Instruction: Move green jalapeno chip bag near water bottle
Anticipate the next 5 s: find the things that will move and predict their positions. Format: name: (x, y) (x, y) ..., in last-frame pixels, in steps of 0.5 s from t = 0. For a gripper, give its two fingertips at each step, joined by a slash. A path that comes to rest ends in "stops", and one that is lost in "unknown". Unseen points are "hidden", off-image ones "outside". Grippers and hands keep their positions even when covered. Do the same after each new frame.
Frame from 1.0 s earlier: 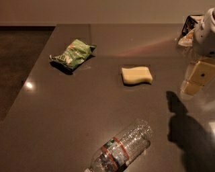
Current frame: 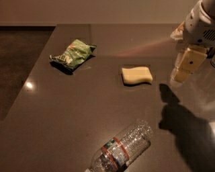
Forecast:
green jalapeno chip bag: (74, 55) (74, 55) (74, 55) (74, 55) (74, 55) (74, 55) (74, 55) (71, 55) (65, 56) (68, 57) (75, 61)
robot gripper: (175, 85)/(171, 36) (155, 76)/(154, 33) (135, 67)/(137, 30) (116, 61)/(120, 29) (97, 59)/(104, 32) (83, 62)/(92, 35) (73, 65)/(82, 40) (74, 64)/(79, 44) (76, 61)/(77, 52) (80, 55)/(80, 53) (88, 57)/(88, 54)

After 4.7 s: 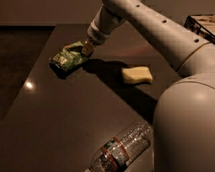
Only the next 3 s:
green jalapeno chip bag: (70, 57) (77, 63) (83, 72) (90, 83) (92, 94) (92, 104) (90, 112)
robot gripper: (82, 54)/(82, 52) (90, 58)/(90, 55) (98, 63)/(98, 61) (105, 71)/(105, 68) (108, 81)/(107, 77) (108, 89)/(106, 85) (106, 96)/(104, 93)

